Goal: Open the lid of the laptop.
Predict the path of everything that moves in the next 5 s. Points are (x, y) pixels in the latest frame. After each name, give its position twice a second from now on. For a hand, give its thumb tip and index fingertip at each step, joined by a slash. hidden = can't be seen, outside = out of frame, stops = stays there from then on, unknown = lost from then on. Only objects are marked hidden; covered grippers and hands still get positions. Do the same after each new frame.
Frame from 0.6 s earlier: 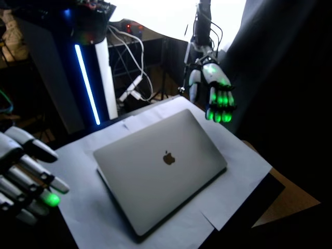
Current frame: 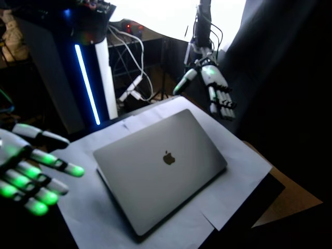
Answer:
left robot hand: (68, 143)/(82, 172) (73, 141)/(90, 170) (79, 139)/(96, 168) (85, 135)/(101, 163) (90, 131)/(107, 153) (98, 127)/(117, 144) (102, 135)/(122, 150) (107, 139)/(129, 153) (109, 138)/(130, 152) stops
right robot hand: (175, 93)/(214, 113) (170, 104)/(201, 125) (168, 113)/(192, 134) (173, 115)/(196, 137) (173, 115)/(198, 135) (172, 115)/(197, 135) (172, 115)/(197, 137) (171, 116)/(195, 136) (173, 116)/(197, 135) (179, 114)/(201, 138) (186, 113)/(205, 141)

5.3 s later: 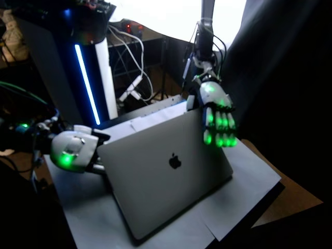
silver laptop: (164, 169) (166, 168) (168, 169) (175, 178) (177, 183) (178, 184) stops
left robot hand: (109, 137)/(133, 152) (109, 137)/(133, 152) (108, 137)/(133, 152) (108, 137)/(134, 152) (108, 136)/(134, 152) (108, 135)/(135, 151) (108, 135)/(135, 150) (108, 134)/(135, 149) (108, 134)/(135, 149) (111, 128)/(139, 142) (111, 120)/(140, 135)
right robot hand: (190, 112)/(208, 143) (194, 110)/(223, 124) (205, 111)/(253, 120) (226, 127)/(302, 137) (250, 151)/(328, 150) (255, 159)/(331, 159) (244, 147)/(315, 148) (225, 124)/(287, 124) (206, 101)/(259, 99) (194, 95)/(246, 94) (187, 98)/(238, 100)

